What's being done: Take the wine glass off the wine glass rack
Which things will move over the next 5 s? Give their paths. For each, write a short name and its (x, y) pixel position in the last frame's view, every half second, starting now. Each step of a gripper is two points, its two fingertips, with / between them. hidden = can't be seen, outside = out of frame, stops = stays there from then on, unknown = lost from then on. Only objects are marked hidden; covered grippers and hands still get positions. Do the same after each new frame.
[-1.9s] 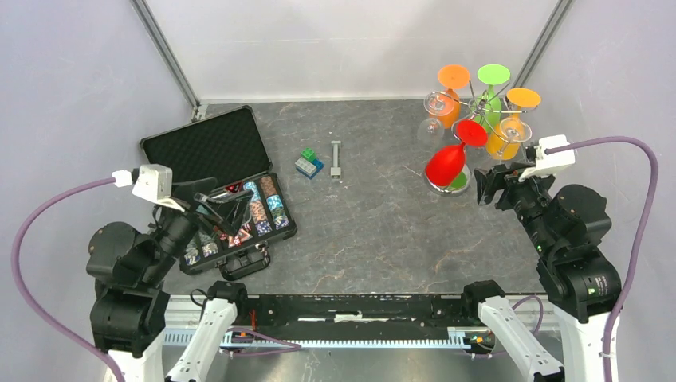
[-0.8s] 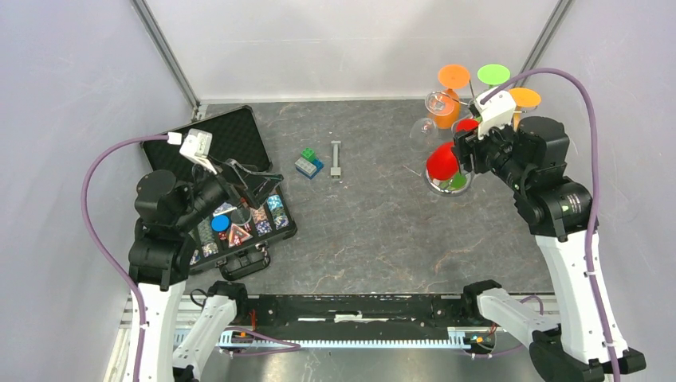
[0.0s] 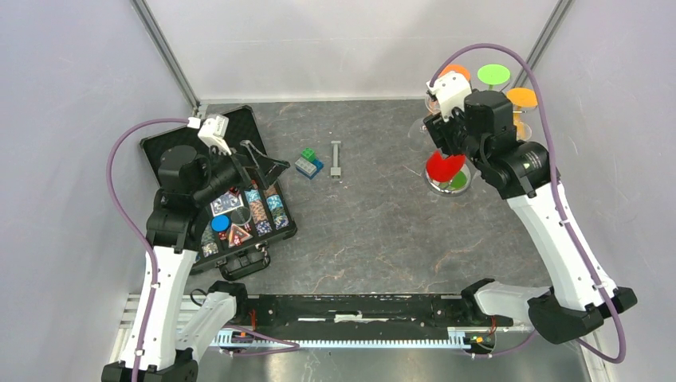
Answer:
robot's right gripper: (441, 134)/(465, 120) (441, 146)/(464, 130) (445, 150)/(463, 134) (458, 143)/(462, 139) (453, 147)/(462, 138) (454, 151)/(469, 137) (460, 147)/(468, 139) (472, 144)/(473, 143) (485, 136)/(485, 136) (486, 127)/(486, 127) (475, 132)/(475, 132)

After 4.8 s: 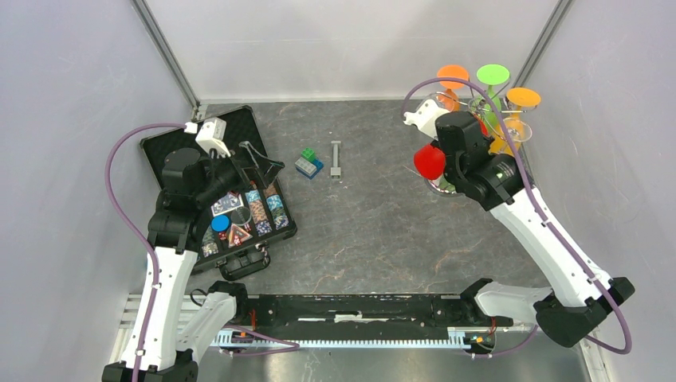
red wine glass: (448, 149) (449, 141) (452, 136) (454, 150) (423, 168) (376, 165) (344, 163) (334, 166) (329, 170) (329, 174) (326, 179)
robot's left gripper: (257, 165)/(281, 163) (257, 166)/(281, 164) (257, 166)/(282, 164) (246, 166)/(273, 162) (264, 170)/(287, 170) (273, 167)/(291, 172) (282, 164)/(293, 170) (292, 163)/(300, 169) (307, 172)/(307, 172) (304, 166)/(304, 166) (309, 176)/(309, 176)
robot's right gripper: (478, 132)/(478, 132) (471, 126)/(471, 126) (486, 123)/(486, 123) (491, 139)/(491, 139) (469, 150)/(469, 150) (402, 151)/(402, 151) (373, 157)/(373, 157) (361, 164)/(361, 164) (359, 165)/(359, 165) (358, 170)/(375, 159) (389, 160)/(412, 150)

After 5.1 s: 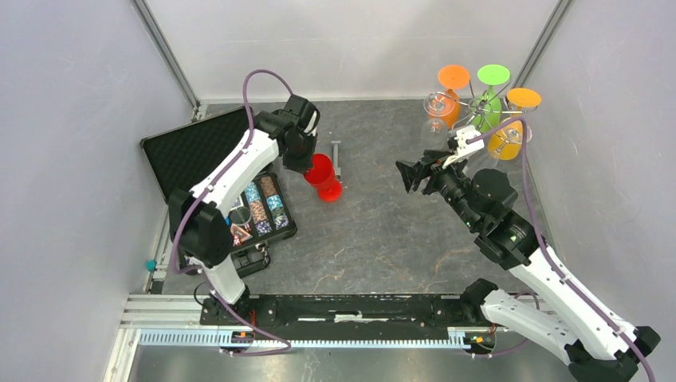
red wine glass: (323, 177) (312, 179) stops
robot's left gripper: (306, 174)/(306, 174) (293, 173)/(295, 174) (282, 151)/(311, 156) (283, 147)/(312, 153) (286, 150)/(314, 155) (284, 155)/(313, 160) stops
robot's right gripper: (398, 160)/(422, 151) (413, 161)/(440, 153) (425, 137)/(457, 127) (419, 112)/(454, 94) (408, 114)/(433, 95) (419, 112)/(436, 96) (423, 109)/(434, 96) (426, 109)/(432, 102) (430, 103)/(431, 103) (438, 100)/(438, 100) (436, 94)/(436, 94)

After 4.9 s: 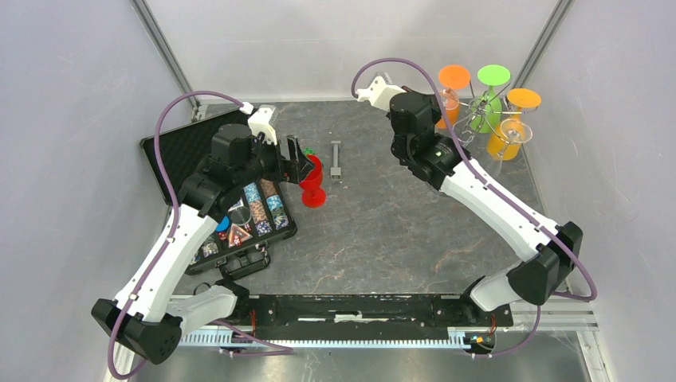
clear wine glass: (433, 121) hidden hidden hidden hidden (359, 167) (343, 180) (333, 188) (326, 193) (324, 176) (305, 124)
robot's left gripper: (287, 160)/(313, 165) (287, 160)/(313, 165) (287, 158)/(314, 163) (285, 156)/(313, 161) (287, 151)/(315, 156) (310, 154)/(330, 164) (330, 157)/(341, 168) (346, 174)/(348, 180) (347, 181)/(347, 181) (341, 158)/(341, 158) (300, 95)/(300, 95)
robot's right gripper: (437, 95)/(437, 95) (435, 84)/(435, 84) (440, 84)/(440, 84) (449, 90)/(449, 90) (441, 104)/(441, 104) (404, 126)/(404, 126) (364, 149)/(364, 149) (349, 156)/(349, 156) (344, 158)/(344, 158) (341, 168)/(364, 141) (343, 181)/(356, 166)

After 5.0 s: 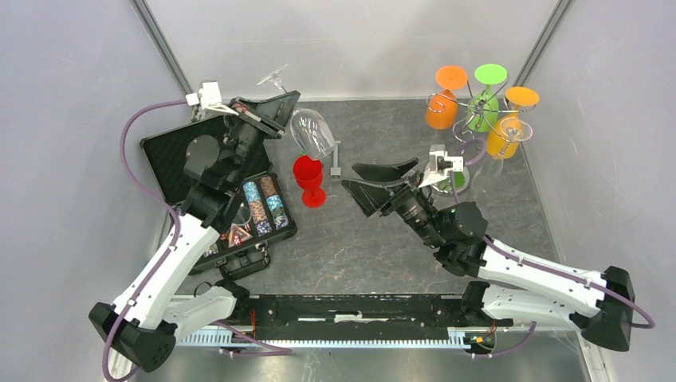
clear wine glass: (302, 119) (296, 117) (295, 121) (291, 122) (290, 124) (294, 126) (320, 123) (353, 132) (355, 178) (351, 184) (346, 181)
robot's left gripper: (296, 91)/(296, 91) (282, 89)/(282, 89) (278, 94)/(278, 94) (277, 96)/(277, 96) (274, 98)/(274, 98) (277, 99)/(277, 99) (283, 113)/(286, 109) (268, 139)/(290, 138) (256, 155)/(285, 153) (254, 161)/(285, 159) (265, 167)/(295, 169)
robot's right gripper: (342, 179)/(353, 165) (325, 163)/(329, 157) (317, 153)/(322, 150) (313, 146)/(314, 145) (313, 146)/(313, 145) (312, 146)/(312, 146) (329, 143)/(329, 143) (361, 147)/(361, 147) (367, 192)/(367, 192) (362, 193)/(362, 193) (347, 187)/(347, 187)

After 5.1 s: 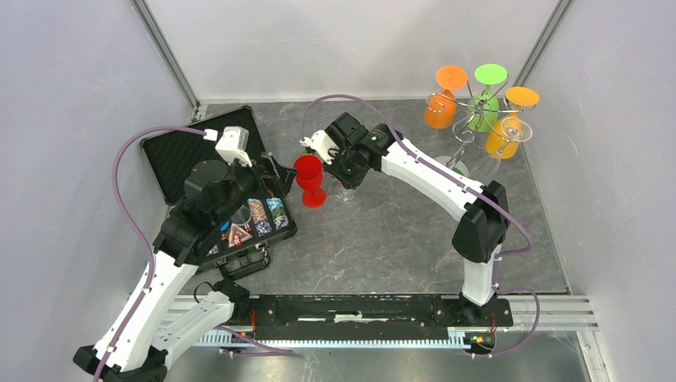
robot's right gripper: (346, 186)/(347, 184) (334, 171)/(342, 159) (371, 116)/(392, 98) (474, 91)/(508, 83) (532, 116)/(566, 129) (512, 128)/(527, 143) (522, 131)/(527, 136) (522, 123)/(524, 127) (519, 126)/(519, 126) (527, 132)/(527, 132) (520, 127)/(520, 127)

